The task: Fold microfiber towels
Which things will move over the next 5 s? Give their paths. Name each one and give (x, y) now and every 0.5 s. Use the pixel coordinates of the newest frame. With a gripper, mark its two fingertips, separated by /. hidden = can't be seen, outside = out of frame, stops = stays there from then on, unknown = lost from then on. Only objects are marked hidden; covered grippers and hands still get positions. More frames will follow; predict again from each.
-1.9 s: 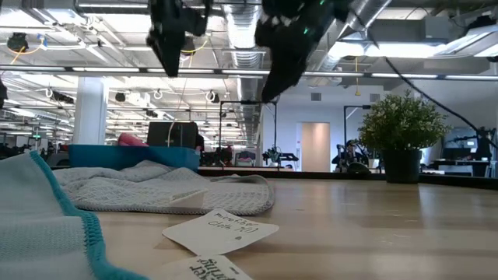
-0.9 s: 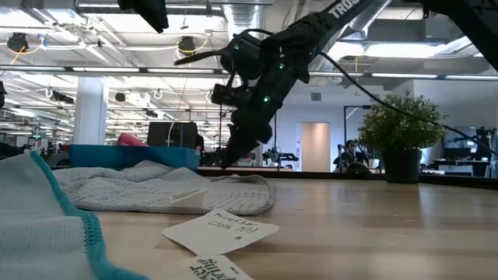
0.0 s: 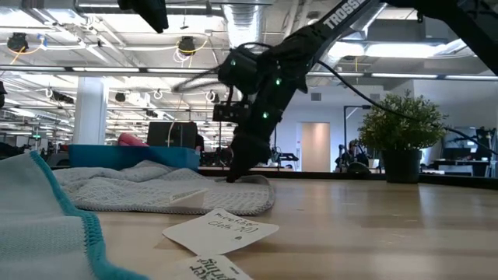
gray waffle towel: (160, 189) (161, 189) (163, 188) (200, 186) (233, 182) (249, 178) stops
robot's left gripper: (161, 33)/(166, 30) (161, 33)/(165, 29) (161, 33)/(165, 29) (170, 61)/(174, 57) (208, 118)/(210, 117) (230, 135)/(230, 135) (234, 162)/(236, 162) (236, 177)/(238, 178) (234, 177)/(236, 177) (234, 170)/(235, 171) (232, 173)/(233, 174)
robot's right gripper: (229, 182)/(231, 175) (235, 179)/(236, 176) (253, 170)/(253, 170) (279, 139)/(279, 139) (302, 133)/(302, 133) (303, 116)/(303, 116) stops

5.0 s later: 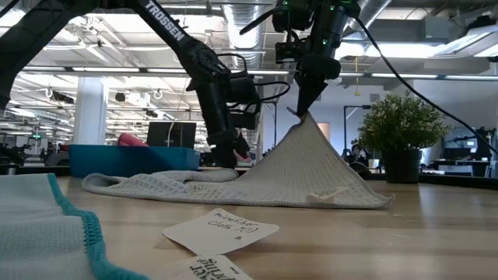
gray waffle towel: (251, 177) (251, 177) (259, 174) (281, 156) (287, 143) (288, 132) (291, 125) (299, 140) (299, 155) (297, 163) (295, 175)
robot's left gripper: (232, 173)/(233, 174) (233, 178)/(233, 180) (225, 167)/(225, 167) (209, 111)/(209, 111) (214, 72)/(214, 72) (218, 54)/(218, 54) (202, 58)/(202, 58) (176, 80)/(176, 80) (177, 115)/(177, 115) (193, 136)/(193, 136) (202, 137)/(202, 137)
robot's right gripper: (300, 115)/(300, 115) (300, 115)/(300, 115) (305, 116)/(305, 116) (329, 102)/(329, 102) (331, 72)/(331, 72) (354, 61)/(354, 61) (387, 68)/(387, 68) (424, 99)/(424, 99) (404, 125)/(404, 125) (387, 144)/(387, 144) (376, 143)/(377, 142)

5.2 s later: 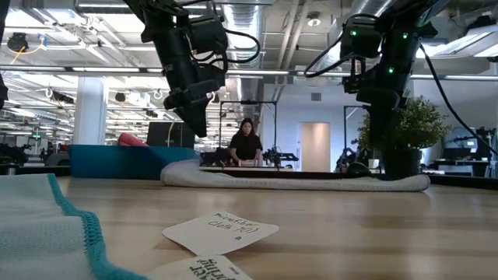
gray waffle towel: (294, 182) (294, 184) (294, 184) (294, 184) (294, 184) (283, 179) (269, 173) (242, 170) (226, 169) (226, 175) (226, 179)
robot's left gripper: (202, 137)/(203, 137) (203, 138)/(207, 136) (207, 134)/(210, 131) (226, 109)/(229, 105) (233, 86)/(236, 81) (235, 68)/(238, 62) (232, 64)/(236, 56) (219, 46)/(222, 38) (205, 31)/(209, 23) (201, 33)/(205, 26) (172, 47)/(179, 41)
robot's right gripper: (372, 142)/(374, 141) (394, 138)/(386, 143) (417, 167)/(398, 167) (416, 184)/(401, 180) (414, 186)/(413, 186) (371, 151)/(371, 151) (294, 139)/(294, 139) (236, 132)/(236, 132) (205, 135)/(204, 135) (206, 137)/(204, 134) (242, 131)/(238, 129)

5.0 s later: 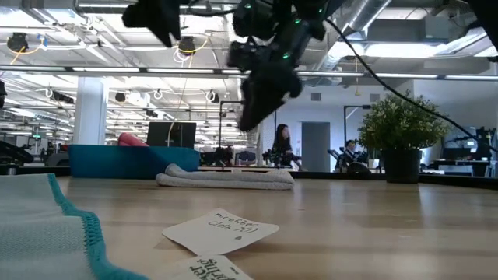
gray waffle towel: (226, 179) (226, 179) (226, 179) (227, 179) (228, 179) (234, 179) (236, 178) (239, 179) (239, 180) (235, 178) (215, 166)
robot's left gripper: (172, 47)/(179, 41) (170, 103)/(181, 97) (164, 155)/(177, 149) (166, 176)/(178, 171) (182, 183)/(193, 177) (184, 177)/(195, 170) (188, 176)/(199, 167) (190, 172)/(200, 162) (188, 185)/(199, 177) (204, 175)/(205, 174) (200, 144)/(200, 144)
robot's right gripper: (242, 131)/(238, 129) (280, 90)/(278, 94) (286, 62)/(284, 68) (286, 62)/(284, 68) (286, 62)/(284, 68) (286, 62)/(284, 68) (286, 62)/(284, 68) (286, 62)/(284, 68) (284, 61)/(282, 67) (280, 59)/(279, 65) (280, 59)/(279, 65)

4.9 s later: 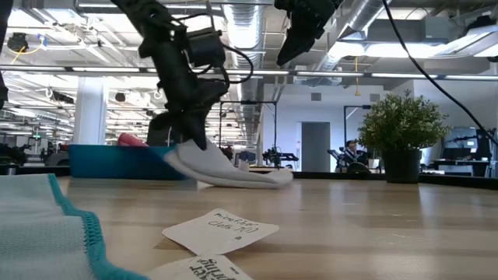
gray waffle towel: (222, 170) (189, 153) (163, 142) (143, 138) (131, 142) stops
white towel with teal trim: (45, 230) (45, 230) (45, 230) (45, 230) (45, 230) (45, 230) (45, 230) (45, 230) (45, 230) (80, 219) (125, 205)
robot's left gripper: (204, 151)/(204, 151) (184, 123)/(185, 123) (136, 119)/(136, 120) (121, 117)/(121, 117) (120, 118)/(123, 119) (123, 108)/(131, 110) (107, 53)/(118, 47) (60, 30)/(74, 9) outside outside (61, 199)/(55, 204)
robot's right gripper: (280, 59)/(279, 65) (280, 59)/(279, 65) (281, 61)/(279, 66) (281, 62)/(280, 67) (281, 62)/(280, 67) (280, 61)/(279, 67) (275, 50)/(270, 56) (283, 53)/(276, 60) (303, 30)/(288, 46) (312, 7)/(294, 30) (312, 7)/(294, 30)

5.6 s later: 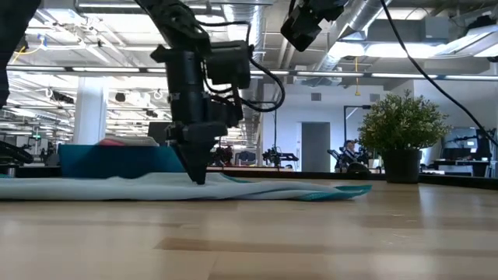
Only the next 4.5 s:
white towel with teal trim: (177, 188) (177, 188) (177, 188) (177, 188) (177, 188) (177, 188) (177, 188) (177, 188) (178, 182) (179, 174)
robot's left gripper: (195, 182)/(200, 185) (155, 89)/(164, 83) (96, 55)/(107, 50) (90, 50)/(99, 44) (85, 47)/(93, 40) (82, 44)/(89, 37) (82, 44)/(89, 37) (82, 44)/(88, 37) (83, 44)/(90, 36) (136, 35)/(139, 26)
robot's right gripper: (312, 7)/(294, 30) (293, 25)/(280, 45) (348, 87)/(326, 108) (371, 103)/(359, 131) (343, 163)/(344, 173) (349, 180)/(350, 187) (349, 189)/(351, 194) (361, 196)/(361, 199) (356, 192)/(356, 192) (295, 82)/(295, 83)

